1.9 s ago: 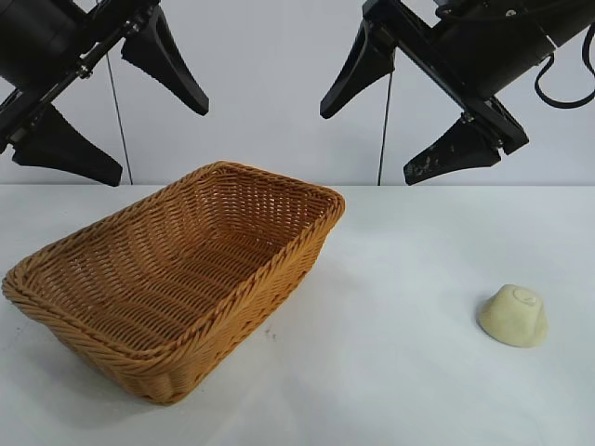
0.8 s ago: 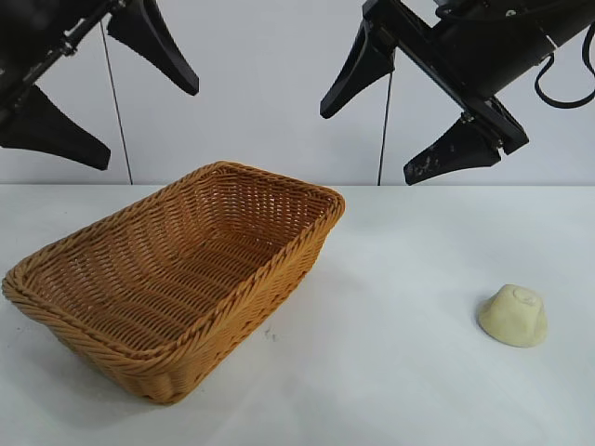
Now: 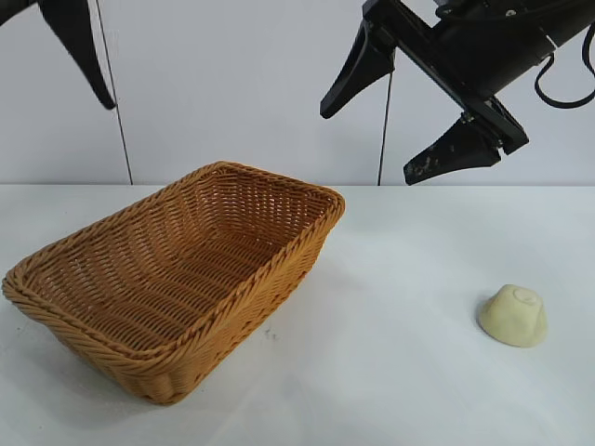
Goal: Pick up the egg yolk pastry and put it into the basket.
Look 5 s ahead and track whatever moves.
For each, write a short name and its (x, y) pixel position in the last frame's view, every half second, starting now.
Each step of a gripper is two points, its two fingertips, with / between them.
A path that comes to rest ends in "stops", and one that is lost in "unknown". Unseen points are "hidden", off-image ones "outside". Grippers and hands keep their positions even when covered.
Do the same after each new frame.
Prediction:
wicker basket: (175, 277) (175, 277) (175, 277) (175, 277) (175, 279) (186, 279) (230, 252) (253, 251) (263, 271) (268, 290) (270, 291)
robot's left gripper: outside/(88, 110) outside/(66, 221) (28, 327)/(104, 266) (57, 394)/(126, 338) (62, 394)/(105, 361) (83, 375)/(95, 365) (99, 275)/(110, 268) (129, 265)/(140, 262) (135, 285)/(145, 283) (145, 311)/(155, 308) (118, 322)/(180, 305)

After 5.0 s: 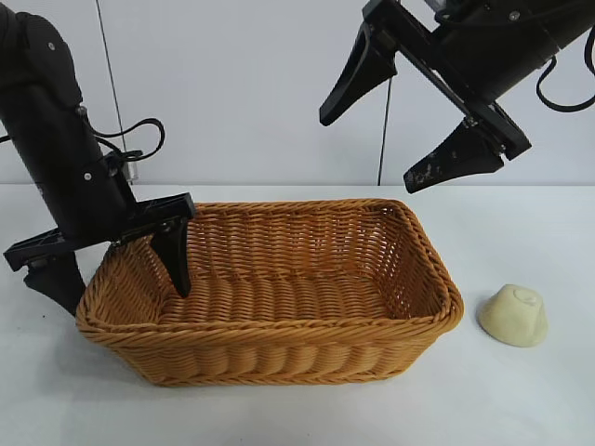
robot's left gripper: (117, 323)/(179, 306) (120, 226)/(183, 211) (58, 171)/(122, 163) outside/(30, 150) outside outside stops
robot's right gripper: (342, 145)/(396, 187) (342, 145)/(396, 187) (341, 145)/(396, 188) (341, 145)/(396, 188) (341, 145)/(396, 188) (341, 145)/(396, 188) (340, 147)/(395, 191) (365, 167)/(423, 201) (466, 169)/(538, 178) (536, 164)/outside (514, 242)/(585, 253)

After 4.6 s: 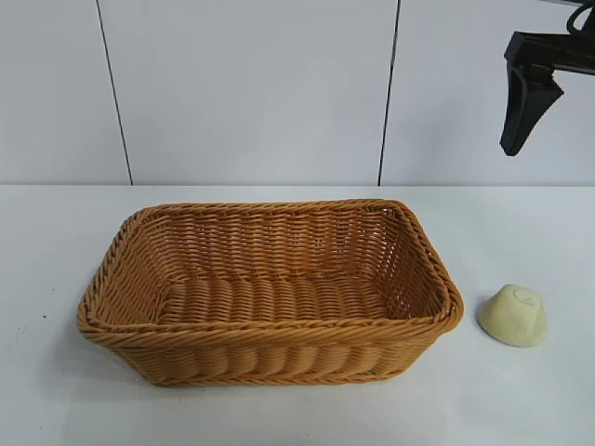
pale yellow egg yolk pastry: (513, 316) (513, 316) (513, 316) (517, 312) (524, 244) (512, 159) (397, 167) (281, 215) (260, 246) (263, 274) (266, 295)
robot's right gripper: (534, 167)/outside (510, 263)/(581, 273) (498, 332)/(566, 341) (515, 333)/(543, 337) (525, 262)/(548, 265) (518, 160)/(540, 163) (368, 166)/(389, 168) (249, 205)/(271, 205) (246, 289)/(279, 286) (234, 243)/(298, 237) (308, 142)/(367, 138)

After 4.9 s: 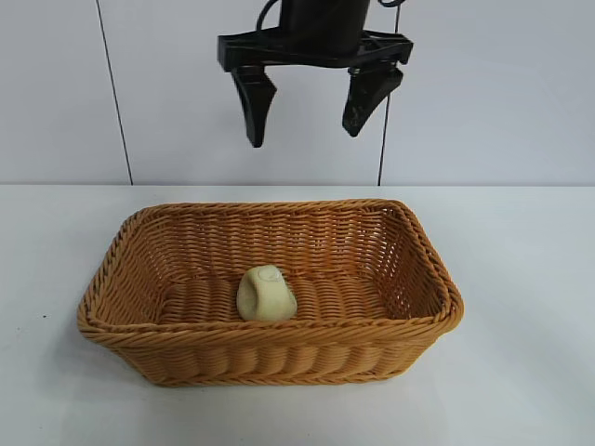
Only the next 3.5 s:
robot's right gripper: (273, 148)/(333, 143) (442, 128)/(500, 128) (481, 128)/(540, 131) (533, 166)/outside outside outside stops

